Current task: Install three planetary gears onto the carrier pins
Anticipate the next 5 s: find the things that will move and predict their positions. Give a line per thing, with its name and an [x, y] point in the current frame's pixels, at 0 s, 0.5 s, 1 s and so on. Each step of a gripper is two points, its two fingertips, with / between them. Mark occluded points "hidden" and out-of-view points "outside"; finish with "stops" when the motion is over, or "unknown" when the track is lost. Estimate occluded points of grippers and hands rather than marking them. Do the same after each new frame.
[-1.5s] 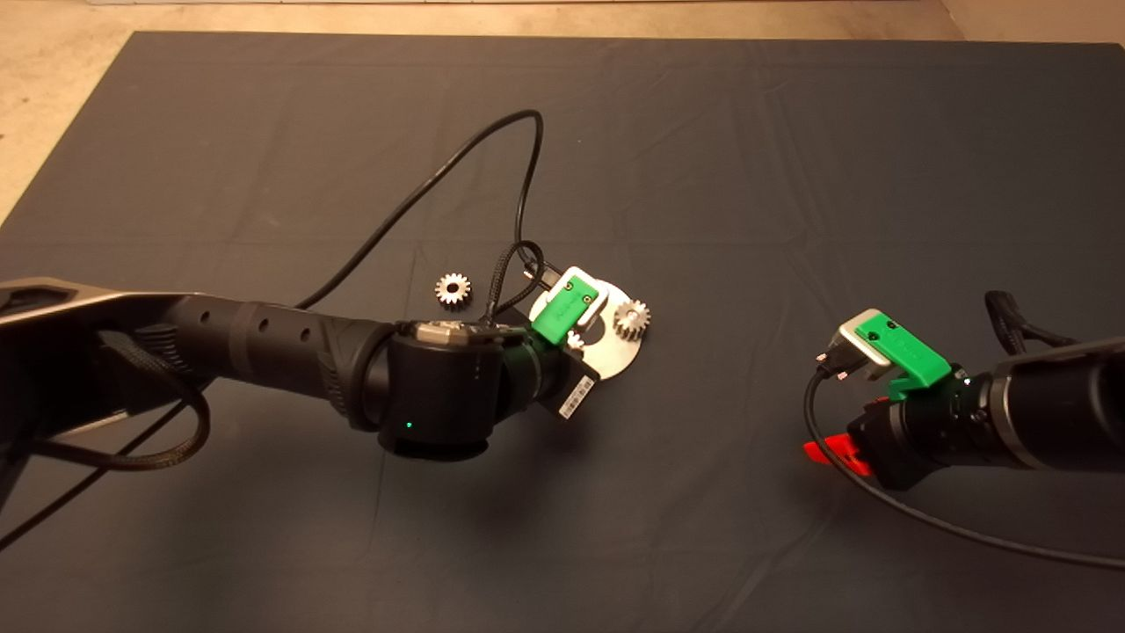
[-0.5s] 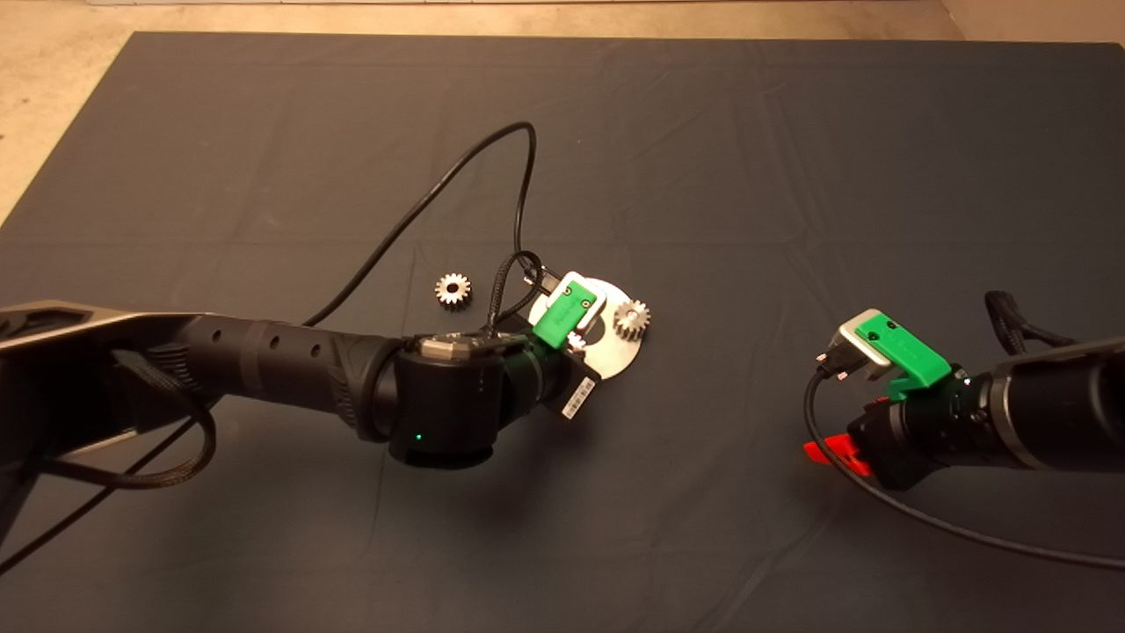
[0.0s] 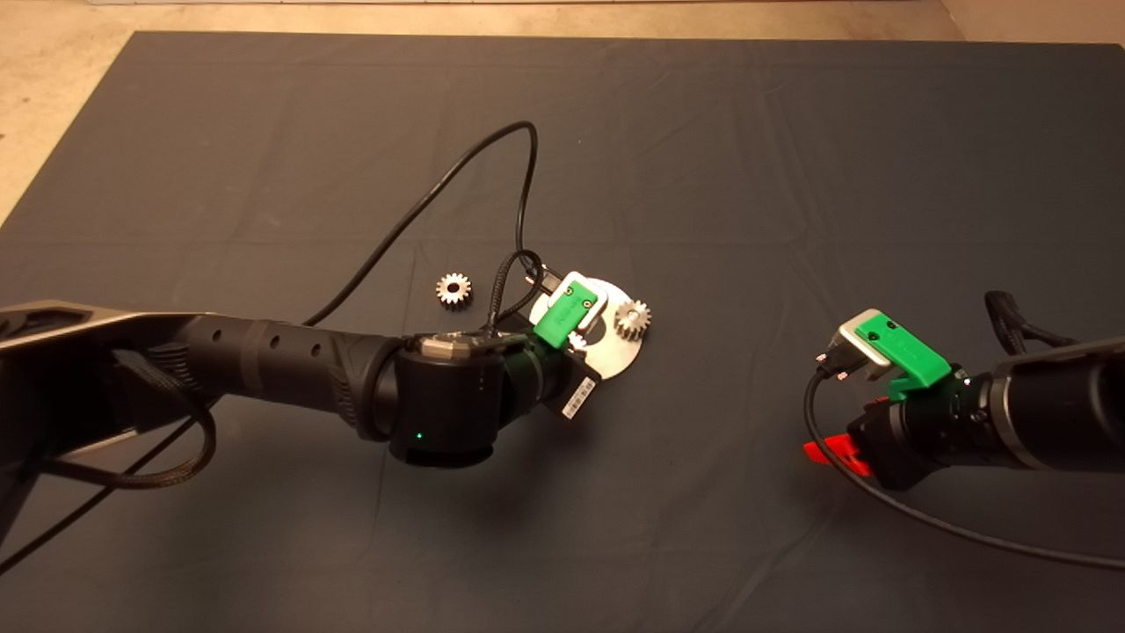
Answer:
robot's left gripper: [560, 348]/[577, 359] [559, 346]/[575, 359] [557, 349]/[572, 362] [559, 350]/[574, 363] [557, 347]/[576, 365] [556, 346]/[578, 365] [554, 344]/[580, 368] [548, 345]/[583, 376] [550, 328]/[589, 367] [477, 305]/[515, 342] [408, 277]/[445, 307]

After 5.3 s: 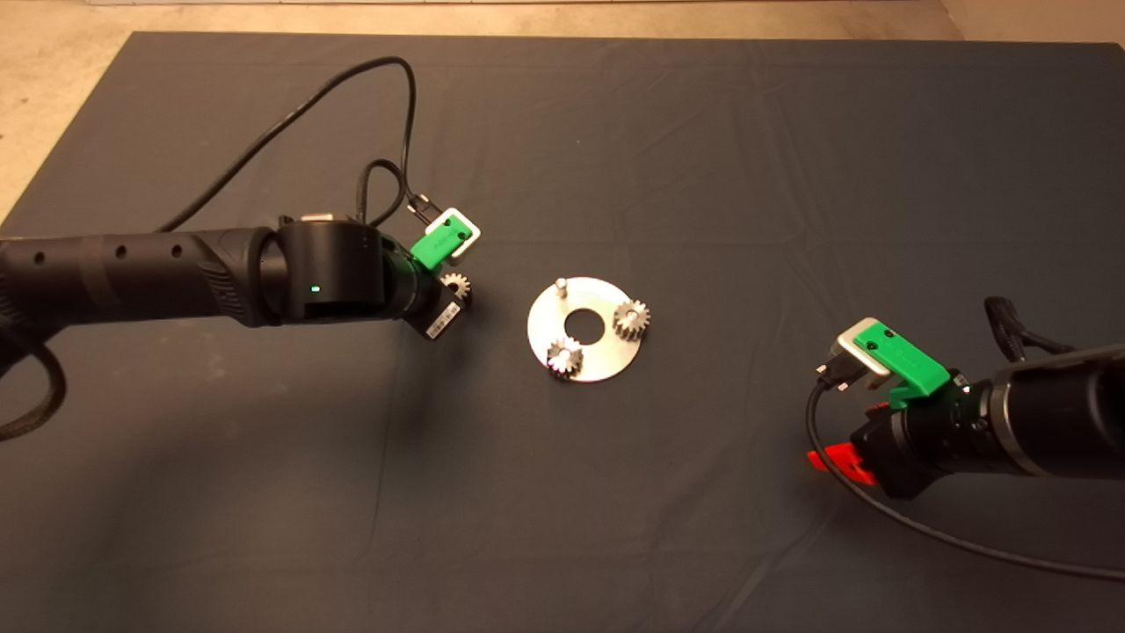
robot's left gripper: [416, 279]/[452, 309] [430, 276]/[466, 305] [429, 270]/[465, 297] [432, 268]/[468, 294] [434, 269]/[469, 295] [431, 269]/[467, 295] [431, 283]/[466, 308] [439, 285]/[469, 307] stops

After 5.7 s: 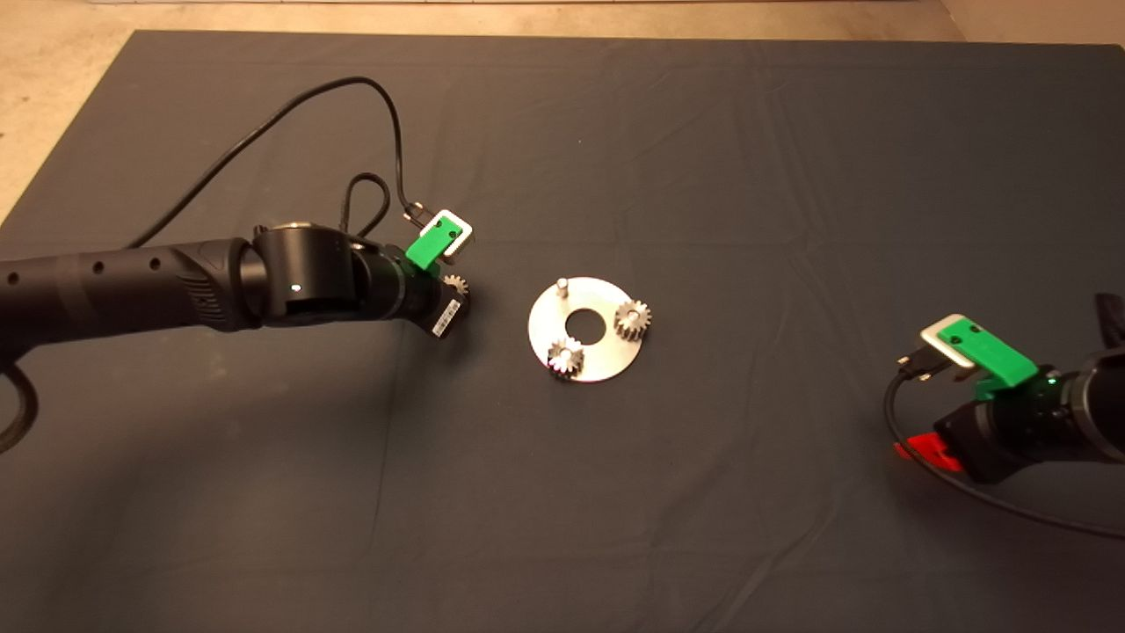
small silver gear: [452, 288] [481, 282] [510, 275] [531, 267] [549, 265] [560, 264] [563, 268] stops
robot's left gripper: [444, 294]/[456, 303] [480, 303]/[491, 314] [520, 285]/[532, 296] [517, 269]/[529, 279] [538, 270]/[550, 280] [553, 265]/[565, 274] [552, 268]/[563, 277] [558, 278]/[569, 287] stops
robot's right gripper: [909, 443]/[965, 413] [932, 443]/[990, 412] [942, 444]/[1001, 414] [949, 445]/[1010, 415] stops

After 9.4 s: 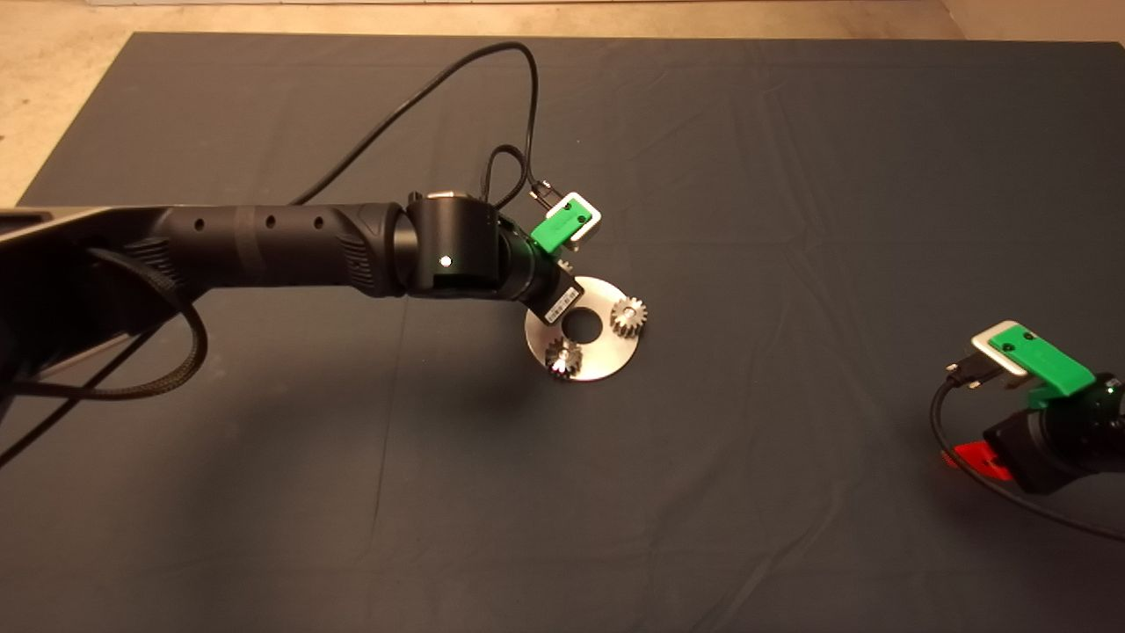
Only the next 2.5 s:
robot's left gripper: [548, 275]/[558, 284] [545, 273]/[561, 286] [542, 270]/[562, 288] [536, 267]/[562, 290] [476, 288]/[505, 313] [354, 407]/[397, 425]
robot's right gripper: [952, 451]/[1013, 421] [952, 451]/[1013, 420] [952, 451]/[1013, 421] [952, 451]/[1013, 420] [807, 451]/[853, 411] [665, 520]/[716, 479]

